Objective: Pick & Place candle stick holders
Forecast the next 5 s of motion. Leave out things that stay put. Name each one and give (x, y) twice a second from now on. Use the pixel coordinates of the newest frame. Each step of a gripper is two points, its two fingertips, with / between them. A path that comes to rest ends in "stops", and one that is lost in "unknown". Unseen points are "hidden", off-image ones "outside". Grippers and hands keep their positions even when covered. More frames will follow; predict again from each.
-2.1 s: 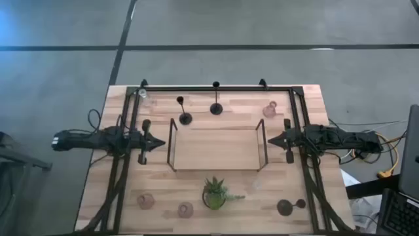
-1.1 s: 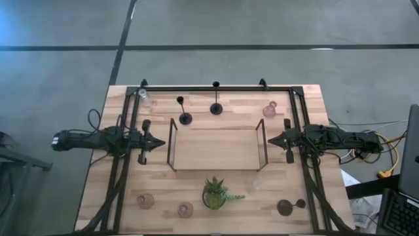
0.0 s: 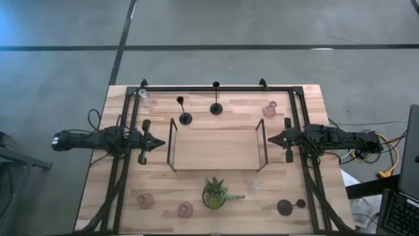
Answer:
pink glass candle holder: (270, 110) (270, 110) (270, 110) (270, 110) (270, 110) (270, 110) (270, 110) (269, 110) (269, 110) (271, 107) (269, 98)
robot's right gripper: (267, 140)/(267, 140) (274, 128)/(274, 128) (295, 117)/(295, 117) (267, 105)/(267, 105) (269, 88)/(269, 88) (279, 90)/(279, 90) (276, 97)/(276, 97) (271, 102)/(273, 99) (270, 107)/(273, 104) (272, 105)/(272, 105) (275, 91)/(275, 91)

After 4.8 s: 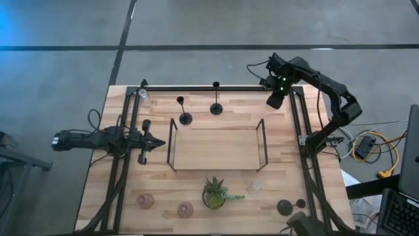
pink glass candle holder: (273, 102) (264, 90) (250, 108) (244, 125) (245, 130) (246, 135) stops
robot's right gripper: (275, 99)/(275, 98) (267, 89)/(267, 89) (255, 106)/(255, 105) (249, 121)/(249, 121) (248, 129)/(248, 129) (247, 131)/(247, 131) (246, 131)/(246, 130) (247, 133)/(246, 128) (249, 130)/(249, 123) stops

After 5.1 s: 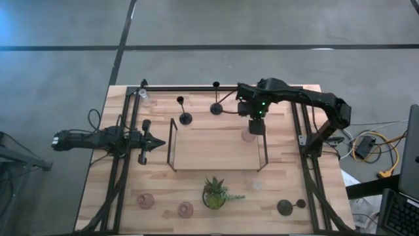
clear glass candle holder: (255, 187) (255, 187) (255, 187) hidden hidden hidden hidden hidden hidden hidden (235, 144)
robot's right gripper: (250, 127)/(250, 119) (255, 158)/(254, 152) (257, 182)/(256, 175) (256, 191)/(256, 186) (258, 189)/(258, 185) (256, 194)/(255, 190) (255, 192)/(253, 188) (255, 188)/(253, 186) (255, 189)/(254, 187) (250, 188)/(250, 188) (239, 154)/(239, 154)

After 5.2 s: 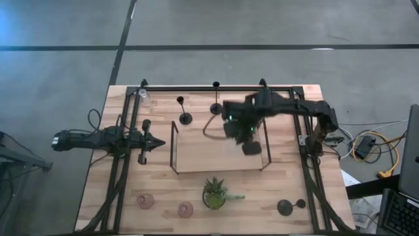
clear glass candle holder: (235, 144) (234, 136) (233, 128) (233, 127) (236, 132) stops
robot's right gripper: (237, 141)/(237, 141) (235, 131)/(235, 130) (233, 124)/(233, 124) (234, 123)/(234, 122) (236, 126)/(236, 126) (236, 127)/(236, 127) (236, 128)/(236, 127) (236, 130)/(236, 125) (235, 129)/(236, 123) (244, 124)/(245, 118) (265, 114)/(266, 111)

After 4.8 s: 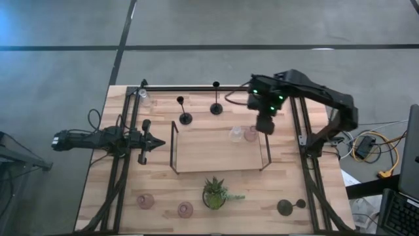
robot's left gripper: (165, 142)/(165, 143) (165, 142)/(165, 143) (165, 142)/(165, 143) (165, 142)/(165, 143) (165, 142)/(165, 143) (165, 142)/(165, 143) (165, 142)/(165, 143) (165, 142)/(165, 143) (165, 141)/(165, 142) (164, 139)/(164, 140) (161, 134)/(161, 134)
robot's right gripper: (258, 125)/(259, 121) (264, 115)/(264, 115) (264, 116)/(264, 116) (261, 119)/(261, 119) (263, 122)/(263, 122) (259, 108)/(259, 108) (261, 103)/(261, 103) (272, 114)/(272, 114) (287, 113)/(287, 113) (289, 113)/(289, 113) (284, 113)/(284, 113)

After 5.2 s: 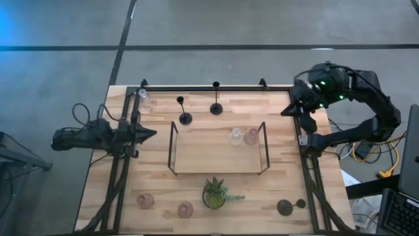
robot's left gripper: (159, 132)/(159, 133) (161, 133)/(161, 133) (163, 131)/(163, 131) (163, 150)/(163, 150) (169, 184)/(169, 185) (180, 198)/(179, 200) (184, 199)/(182, 205) (187, 198)/(185, 204) (187, 202)/(184, 208) (187, 205)/(184, 210) (187, 205)/(186, 206)
robot's right gripper: (282, 117)/(282, 117) (292, 130)/(292, 130) (297, 130)/(297, 130) (296, 125)/(296, 125) stops

